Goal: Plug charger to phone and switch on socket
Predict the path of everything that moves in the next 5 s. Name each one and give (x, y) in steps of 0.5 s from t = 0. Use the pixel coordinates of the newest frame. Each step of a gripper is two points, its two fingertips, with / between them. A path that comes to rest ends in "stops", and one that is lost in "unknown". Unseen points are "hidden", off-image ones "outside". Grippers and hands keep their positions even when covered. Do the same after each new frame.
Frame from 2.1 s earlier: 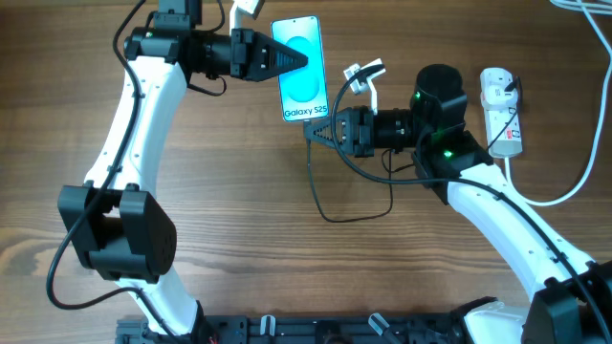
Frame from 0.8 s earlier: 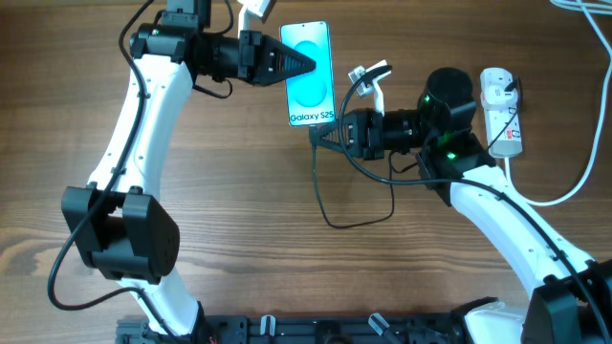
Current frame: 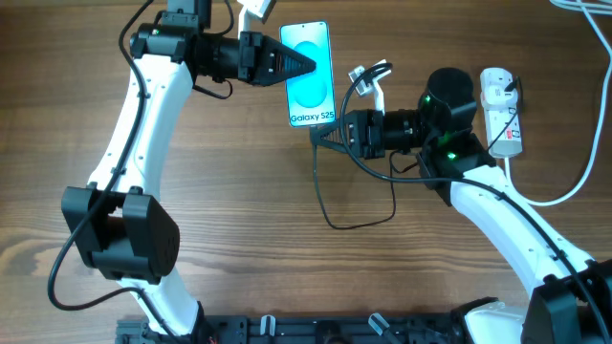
blue Galaxy S25 phone: (308, 74) (317, 84) (308, 97) (297, 106) (293, 117) (290, 129) (288, 134) stops
robot's left gripper: (314, 68)/(314, 68) (315, 69)/(315, 69) (313, 87)/(313, 87) (298, 99)/(299, 99) (295, 110)/(295, 110) (293, 122)/(293, 122) (290, 130)/(294, 128) (276, 135)/(290, 131) (256, 125)/(272, 123) (242, 77)/(252, 77) (225, 83)/(261, 74)
robot's right gripper: (313, 135)/(313, 135) (314, 128)/(314, 128) (322, 122)/(328, 121) (348, 139)/(366, 141) (374, 141)/(388, 142) (375, 141)/(389, 142) (375, 141)/(389, 142) (375, 141)/(389, 142) (375, 141)/(389, 142) (387, 129)/(387, 129) (516, 89)/(516, 89)

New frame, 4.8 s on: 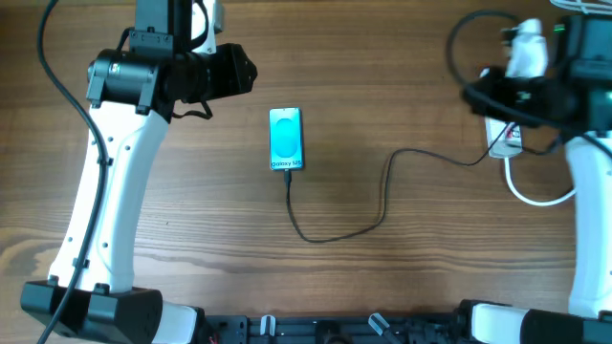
robot's left gripper: (231, 77)/(255, 72) (219, 86)/(267, 74) stops
robot's right gripper: (467, 92)/(467, 92) (527, 95)/(527, 95) (548, 95)/(548, 95) (533, 106)/(533, 106) (521, 103)/(521, 104) (517, 109)/(518, 109) (514, 107)/(514, 107) (510, 112)/(510, 112) (528, 101)/(528, 101) (523, 112)/(531, 113) (503, 121)/(561, 136)

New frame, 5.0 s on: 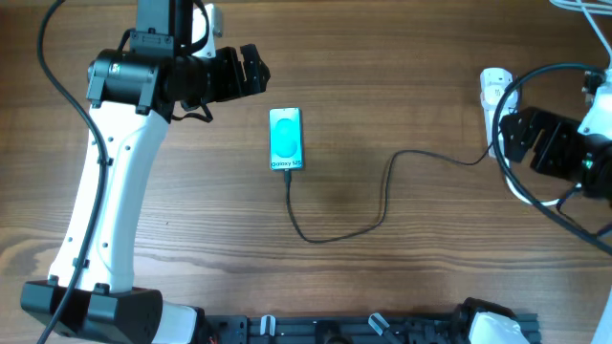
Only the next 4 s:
robot's left gripper: (219, 87)/(267, 74) (219, 87)/(267, 74) (219, 87)/(267, 74) (219, 87)/(267, 74) (217, 86)/(265, 74) (195, 70)/(250, 68) (186, 156)/(236, 164) (177, 176)/(225, 182) (182, 181)/(229, 185)
robot's right gripper: (503, 121)/(561, 136) (464, 87)/(529, 79) (444, 163)/(501, 153) (434, 178)/(483, 173) stops

